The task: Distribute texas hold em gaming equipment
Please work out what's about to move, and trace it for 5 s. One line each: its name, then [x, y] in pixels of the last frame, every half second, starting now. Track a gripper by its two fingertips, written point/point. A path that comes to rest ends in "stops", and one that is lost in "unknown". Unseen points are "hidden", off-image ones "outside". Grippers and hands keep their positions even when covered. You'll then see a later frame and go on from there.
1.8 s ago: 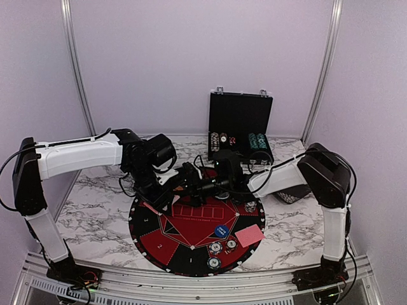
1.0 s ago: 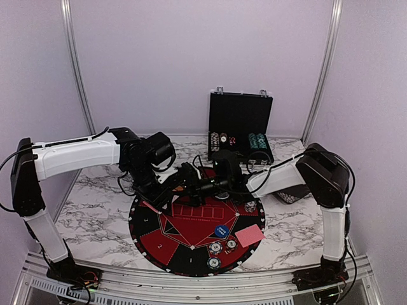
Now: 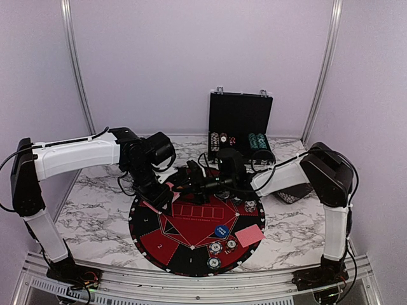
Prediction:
pink-backed playing card: [163, 194] [166, 194] [169, 193] [169, 193] [169, 193] [169, 193] [170, 192] [174, 188] [179, 183] [183, 176] [179, 165]
left gripper: [170, 214]/[158, 203] [170, 214]/[158, 203] [170, 214]/[158, 203] [170, 214]/[158, 203] [170, 214]/[158, 203] [170, 214]/[158, 203] [170, 214]/[158, 203] [169, 215]/[157, 203] [166, 216]/[154, 205] [163, 216]/[152, 206] [161, 215]/[150, 204]
right gripper: [169, 181]/[173, 190] [173, 180]/[178, 189] [176, 180]/[182, 189] [177, 181]/[182, 189] [177, 185]/[181, 190] [177, 188]/[179, 190] [180, 187]/[181, 188] [185, 183]/[186, 184] [190, 178]/[191, 179] [194, 171]/[195, 172] [190, 160]/[191, 162]

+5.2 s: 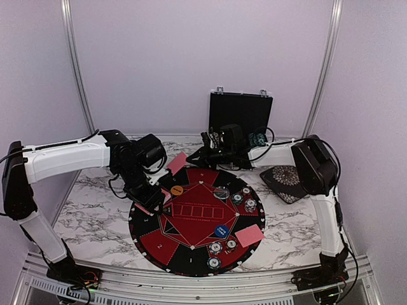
pink-backed playing card: [176, 164] [172, 170] [172, 174] stops
pink-backed playing card: [153, 199] [153, 199] [153, 199] [153, 199] [153, 198] [157, 197] [159, 197] stops
left gripper: [161, 214]/[150, 203] [161, 214]/[150, 203] [161, 214]/[150, 203] [161, 214]/[150, 203] [162, 213]/[151, 202] [167, 213]/[155, 202] stops
right gripper: [186, 159]/[187, 160] [179, 165]/[181, 166] [177, 169]/[179, 170] [177, 170]/[180, 173] [181, 165]/[189, 170] [178, 173]/[186, 181] [174, 178]/[181, 186] [169, 180]/[175, 188] [167, 185]/[172, 190] stops

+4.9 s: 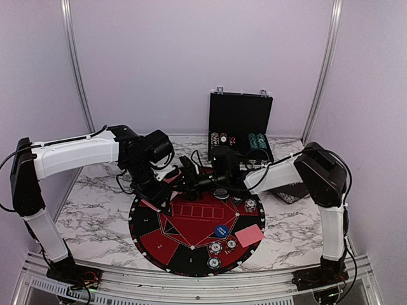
pink-backed playing card: [160, 196] [162, 194] [164, 192] [165, 192] [166, 192] [166, 193] [171, 190] [177, 186] [188, 184] [212, 176] [231, 172]
right gripper: [167, 185]/[172, 190] [169, 184]/[174, 190] [171, 184]/[176, 191] [172, 184]/[177, 190] [173, 184]/[177, 188] [175, 184]/[177, 187] [181, 183]/[183, 185] [189, 180]/[191, 182] [200, 177]/[201, 179] [223, 171]/[224, 172] [242, 168]/[243, 169]

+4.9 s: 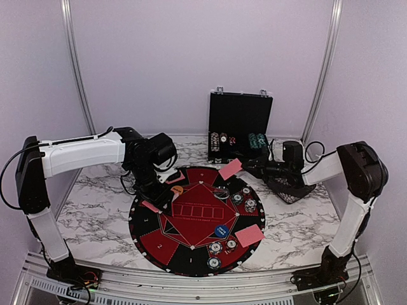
pink-backed playing card: [230, 169] [235, 178] [234, 179] [233, 180] [233, 181] [233, 181] [233, 181] hidden hidden hidden hidden
right gripper: [241, 165]/[242, 166] [245, 175]/[246, 177] [244, 176]/[245, 177] [241, 178]/[244, 181] [239, 169]/[244, 173] [225, 167]/[232, 174] [204, 176]/[211, 185] [190, 180]/[198, 190] [180, 181]/[187, 192] [171, 183]/[179, 193] [167, 185]/[175, 194]

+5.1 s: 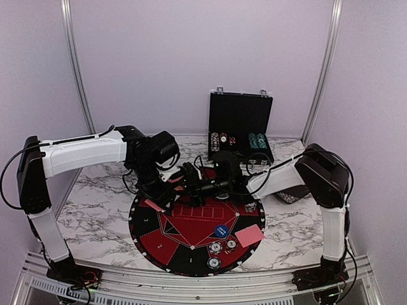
pink-backed playing card: [163, 196] [163, 196] [164, 196] [168, 193] [170, 192] [170, 192] [170, 192] [170, 192] [175, 189] [181, 185] [200, 188]
right gripper: [167, 186]/[174, 194] [169, 184]/[176, 193] [172, 182]/[178, 191] [176, 182]/[181, 190] [178, 183]/[183, 189] [178, 183]/[183, 188] [179, 183]/[182, 187] [180, 184]/[181, 186] [186, 181]/[187, 183] [193, 178]/[194, 179] [212, 181]/[213, 183]

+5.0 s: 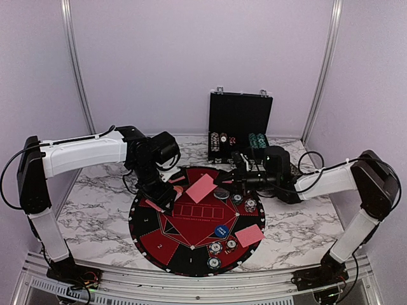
pink-backed playing card: [202, 188] [234, 204] [243, 215] [251, 226] [252, 230] stops
right gripper: [213, 182]/[214, 183] [245, 198]/[247, 199] [254, 210]/[255, 211] [262, 221]/[263, 222] [264, 224]/[267, 227] [265, 225]/[268, 231] [243, 212]/[248, 219] [222, 198]/[228, 206] [200, 185]/[207, 194] [186, 181]/[193, 192] [175, 181]/[183, 191]

